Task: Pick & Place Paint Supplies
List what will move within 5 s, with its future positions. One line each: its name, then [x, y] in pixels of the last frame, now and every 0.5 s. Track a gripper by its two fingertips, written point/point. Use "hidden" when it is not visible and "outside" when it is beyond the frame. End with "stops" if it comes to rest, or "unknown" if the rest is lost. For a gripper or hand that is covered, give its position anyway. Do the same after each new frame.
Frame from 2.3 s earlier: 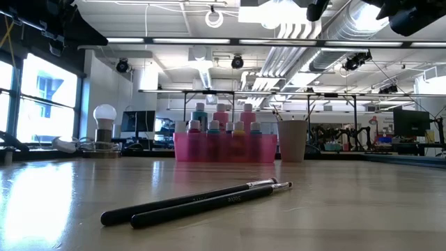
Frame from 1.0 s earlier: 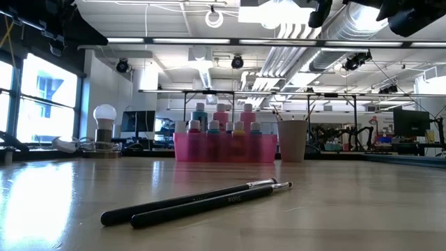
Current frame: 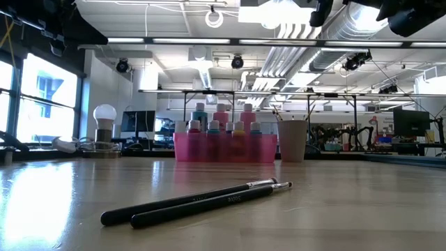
black makeup brush: [190, 202] [190, 202] [190, 202] [190, 202] [190, 202] [190, 202] [190, 202] [180, 192] [162, 179] [145, 173] [132, 169]
black makeup brush: [212, 204] [212, 204] [212, 204] [212, 204] [212, 204] [212, 204] [212, 204] [211, 192] [202, 180] [185, 173] [171, 169]
robot's left gripper: [109, 42]/[109, 42] [110, 41]/[110, 41] [109, 40]/[109, 40] [108, 41]/[108, 41] [108, 44]/[108, 44] [108, 43]/[108, 43] [107, 42]/[107, 42] [107, 42]/[107, 42] [107, 42]/[107, 42] [101, 48]/[101, 48] [88, 70]/[88, 70]
robot's right gripper: outside outside outside outside outside [218, 42]/[218, 42] [224, 161]/[224, 161] [216, 187]/[216, 187] [195, 176]/[195, 176] [191, 118]/[191, 118] [209, 120]/[209, 120]

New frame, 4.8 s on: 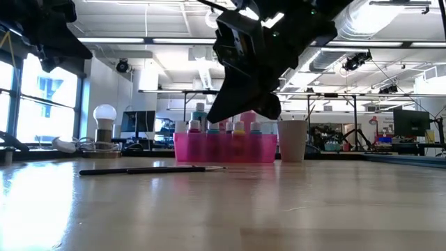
black makeup brush: [137, 170] [126, 167] [117, 166] [111, 164] [107, 163] [102, 162] stops
black makeup brush: [176, 170] [163, 167] [151, 165] [143, 164] [136, 163] [130, 162] stops
robot's left gripper: [93, 57]/[93, 57] [101, 107]/[101, 107] [91, 141]/[91, 141] [85, 161]/[85, 161] [96, 156]/[96, 156] [112, 137]/[112, 137] [118, 108]/[118, 108] [106, 120]/[106, 120] [130, 109]/[130, 109] stops
robot's right gripper: [210, 119]/[210, 119] [199, 111]/[199, 111] [193, 90]/[193, 90] [187, 73]/[187, 73] [185, 69]/[185, 69] [184, 66]/[184, 66] outside outside outside outside outside

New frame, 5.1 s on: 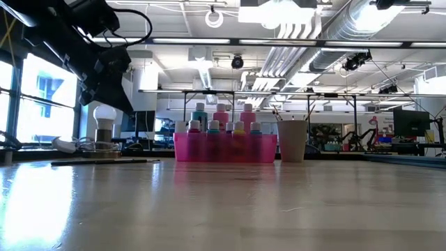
black makeup brush: [98, 162] [98, 162] [98, 162] [98, 162] [98, 162] [98, 162] [98, 162] [107, 150] [146, 92] [178, 46] [195, 24]
robot's left gripper: [132, 110]/[132, 110] [132, 133]/[135, 131] [129, 145]/[133, 144] [135, 149]/[138, 149] [130, 157]/[133, 157] [130, 163]/[133, 163] [131, 164]/[131, 164] [135, 157]/[135, 157] [169, 88]/[169, 88] outside outside

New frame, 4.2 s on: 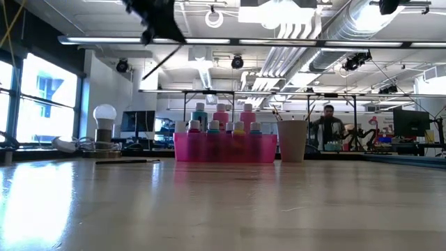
black makeup brush: [167, 59] [185, 37] [202, 15] [211, 2] [208, 2] [207, 2] [206, 3] [205, 2] [203, 2] hidden hidden
robot's left gripper: [184, 47]/[184, 47] outside outside outside outside outside outside outside outside outside outside

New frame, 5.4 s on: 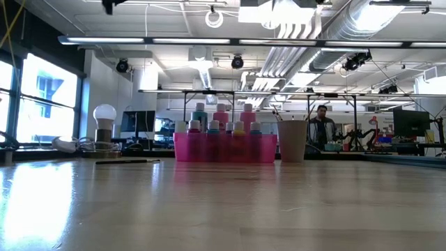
black makeup brush: hidden hidden [297, 93] [296, 102] [294, 118] [293, 135] stops
robot's left gripper: outside outside outside outside outside outside outside outside [141, 26]/[142, 18] [133, 60]/[137, 56] [140, 96]/[143, 95]
robot's right gripper: outside [303, 40]/[303, 40] [298, 72]/[299, 72] [295, 94]/[295, 94] [290, 97]/[294, 98] [295, 24]/[300, 29] outside outside outside outside outside

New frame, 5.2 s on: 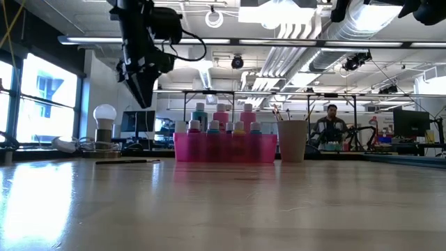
black makeup brush: [128, 162] [128, 162] [128, 162] [128, 162] [128, 162] [128, 162] [128, 161] [128, 160] [126, 160] [129, 146] [148, 100]
robot's left gripper: [143, 106]/[147, 105] [153, 119]/[158, 118] [157, 135]/[162, 135] [159, 142]/[163, 143] [153, 147]/[158, 148] [154, 155]/[158, 155] [154, 162]/[159, 162] [157, 162]/[157, 162] [154, 163]/[154, 163] [161, 143]/[161, 143] [169, 100]/[169, 100]

